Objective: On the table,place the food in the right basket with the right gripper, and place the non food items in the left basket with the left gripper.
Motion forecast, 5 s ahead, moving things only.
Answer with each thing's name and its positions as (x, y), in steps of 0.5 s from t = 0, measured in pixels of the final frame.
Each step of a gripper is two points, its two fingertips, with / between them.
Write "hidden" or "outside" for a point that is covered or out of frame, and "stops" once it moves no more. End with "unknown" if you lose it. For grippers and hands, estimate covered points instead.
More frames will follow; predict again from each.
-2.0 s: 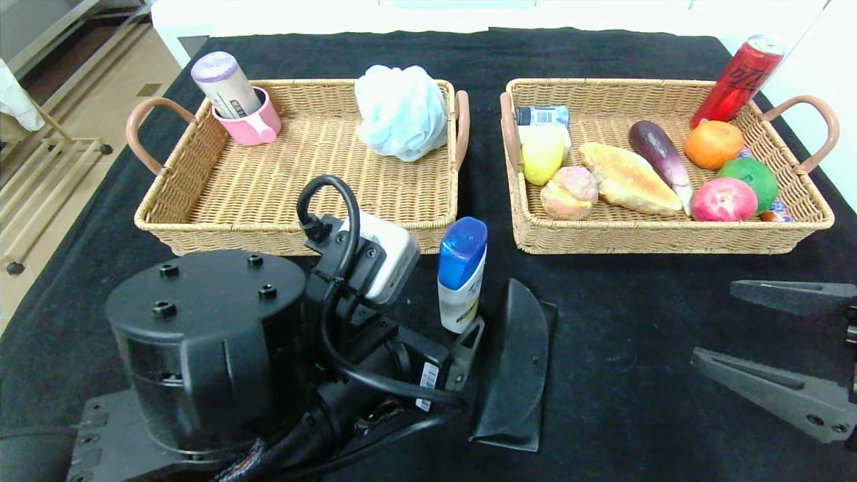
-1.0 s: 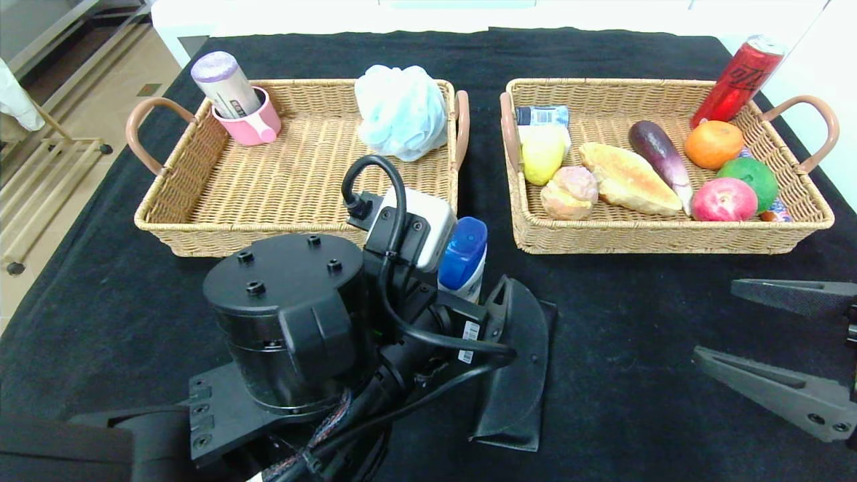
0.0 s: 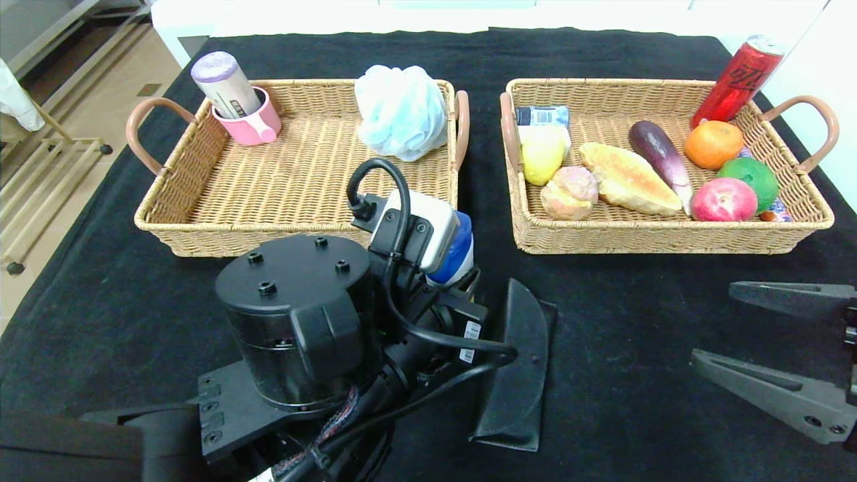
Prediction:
white shampoo bottle with blue cap: (453, 270) (452, 270) (449, 262) (423, 231) (374, 184) (316, 132) (316, 121) (319, 114) (323, 110) (329, 135) (336, 153)
robot's left gripper: (452, 259)/(480, 270) (452, 259)/(480, 269) (452, 251)/(481, 261) (429, 223)/(461, 232) (372, 166)/(406, 171) (315, 118)/(348, 122) (294, 84)/(324, 87) (307, 73)/(333, 77) (320, 92)/(344, 97) (306, 96)/(361, 106) (285, 90)/(357, 104)

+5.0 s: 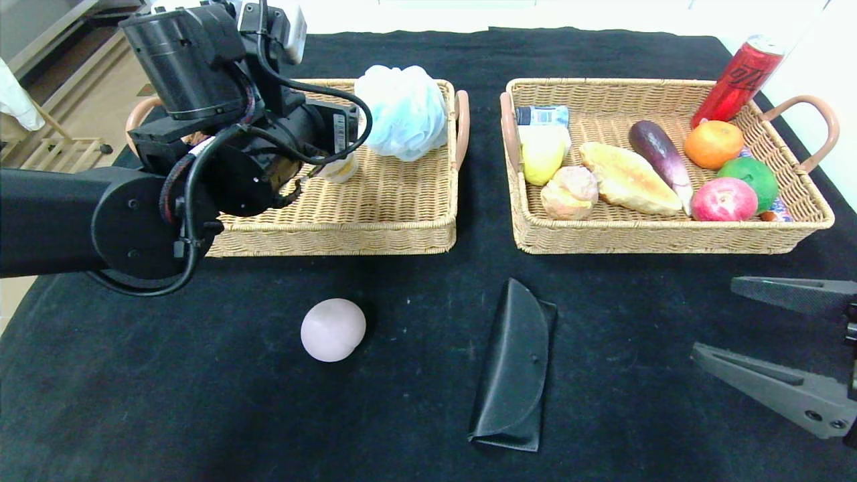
white shampoo bottle with blue cap: (336, 153) (370, 189) (390, 186) stops
robot's left gripper: (285, 90)/(357, 104) (264, 88)/(350, 106) (286, 123)/(377, 146) (351, 177)/(441, 202) (424, 228)/(513, 265) (481, 262)/(574, 306) (494, 299)/(583, 345) (497, 314)/(581, 355) (499, 329)/(578, 369) (503, 336)/(570, 371) (519, 345)/(554, 364)
robot's right gripper: (705, 360)/(736, 294) (704, 360)/(736, 294) (704, 360)/(736, 294) (706, 359)/(738, 293) (726, 351)/(756, 282) (784, 339)/(807, 263) (794, 332)/(818, 257) stops

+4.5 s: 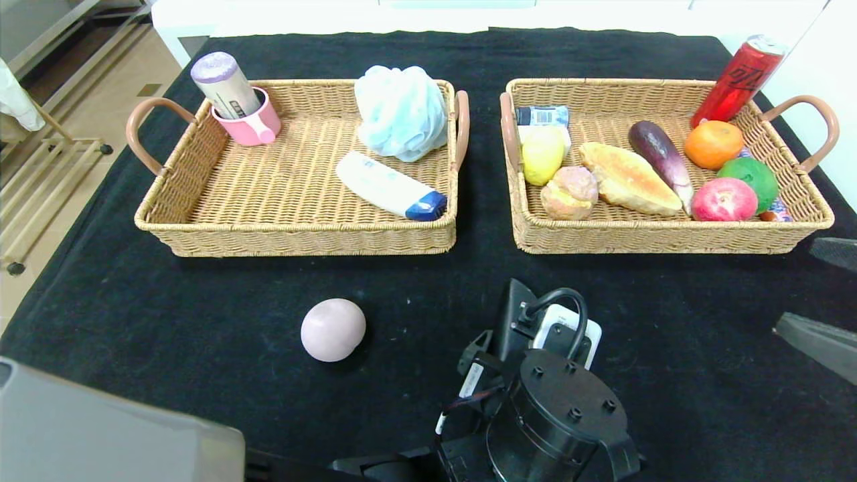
black glasses case: (516, 368) hidden hidden hidden (428, 218) (379, 172) (319, 133) (299, 121) (299, 121) (300, 156) (303, 172)
robot's left gripper: (501, 335)/(572, 372) (519, 345)/(554, 363) (520, 343)/(554, 361) (503, 290)/(544, 306) (439, 198)/(481, 208) (375, 137)/(415, 145) (303, 107)/(340, 114) (298, 104)/(332, 112) (294, 105)/(326, 111) (291, 113)/(337, 122) (280, 111)/(343, 123)
robot's right gripper: (791, 333)/(816, 259) (793, 334)/(817, 259) (791, 335)/(816, 261) (782, 339)/(808, 265) (776, 341)/(802, 268) (773, 341)/(799, 268) (766, 340)/(794, 269) stops

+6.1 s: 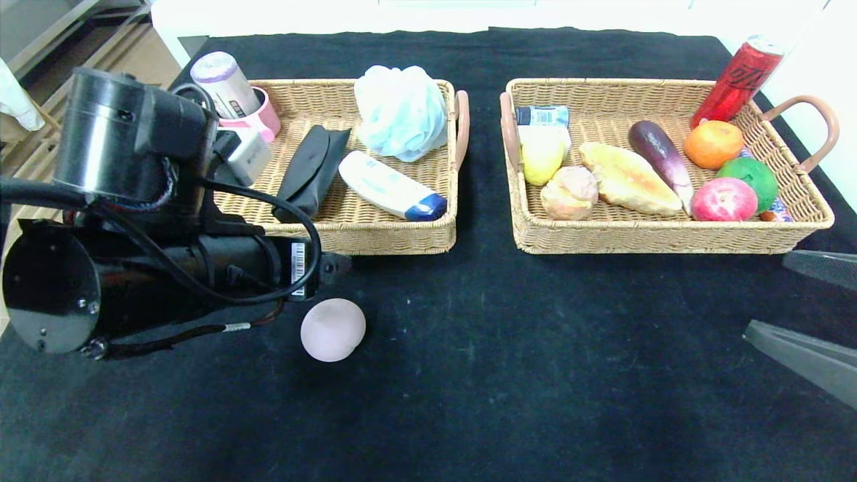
pale pink round bun: (333, 329) (333, 329) (334, 329) (334, 325) (340, 314) (342, 312) (386, 305) (451, 294) (505, 291) (529, 308) (553, 325)
robot's left gripper: (267, 256)/(350, 260) (287, 296)/(367, 303) (299, 315)/(376, 324) (322, 320)/(368, 324) (347, 323)/(353, 324) (351, 327)/(357, 328) (350, 316)/(356, 317) (431, 283)/(438, 285) (528, 301)/(536, 304) (570, 315)/(577, 318) (572, 328)/(589, 335)
robot's right gripper: (760, 338)/(789, 269) (762, 338)/(791, 269) (763, 339)/(792, 269) (769, 339)/(797, 268) (775, 343)/(802, 269) (776, 345)/(801, 270) (776, 337)/(806, 266) (786, 327)/(816, 257) (814, 295)/outside (833, 281)/outside (813, 287)/outside

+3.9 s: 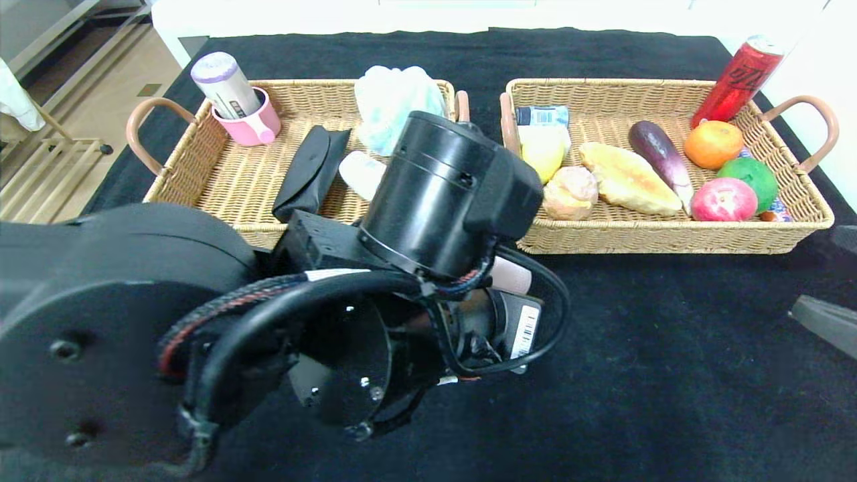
pale pink round bun: (498, 287) (522, 303) (547, 320) (569, 336) hidden hidden (569, 336) stops
robot's left gripper: (507, 300)/(515, 302) (561, 308)/(568, 311) (577, 328)/(584, 332) (556, 320)/(607, 343) (538, 307)/(612, 339) (457, 311)/(538, 360) (318, 307)/(378, 374) (252, 306)/(308, 373) (237, 301)/(294, 369) (239, 312)/(295, 392) (228, 306)/(285, 390)
robot's right gripper: (808, 314)/(840, 245) (832, 282)/outside (817, 285)/outside (814, 283)/outside (833, 277)/outside (796, 303)/(844, 250) (732, 322)/(785, 281) (659, 302)/(731, 273) (588, 298)/(673, 292) (567, 318)/(660, 317) (536, 317)/(626, 317)

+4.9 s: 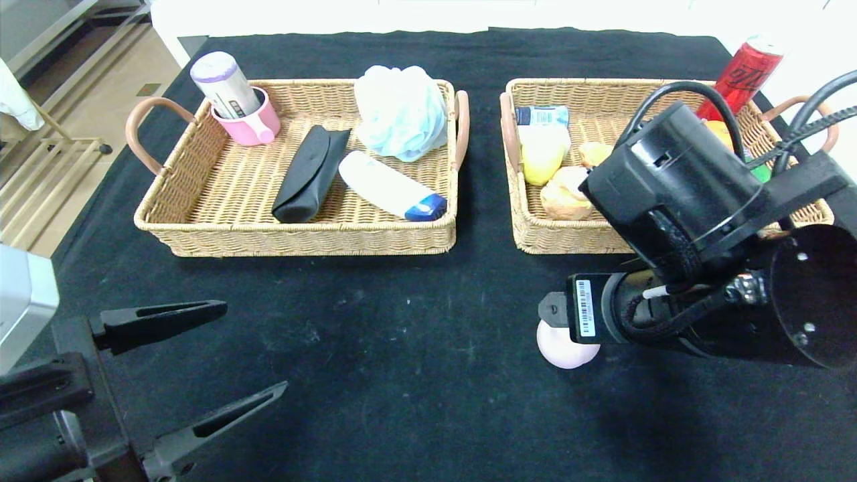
pale pink round bun: (569, 336) (569, 336) (569, 336) (569, 336) (570, 342) (570, 345) (589, 318) (617, 276) (645, 234) (673, 160) (690, 135)
robot's left gripper: (232, 308)/(289, 391) (225, 305)/(283, 391) (223, 307)/(281, 393) (220, 305)/(278, 393) (217, 305)/(276, 393) (219, 308)/(277, 396) (220, 309)/(278, 399) stops
robot's right gripper: (545, 317)/(636, 317) (528, 327)/(615, 327) (525, 331)/(610, 331) (535, 337)/(599, 337) (562, 339)/(569, 339) (562, 341)/(569, 341) (560, 341)/(567, 341) (598, 316)/(605, 316) (643, 231)/(651, 230) (672, 154)/(680, 154) (689, 132)/(696, 132)

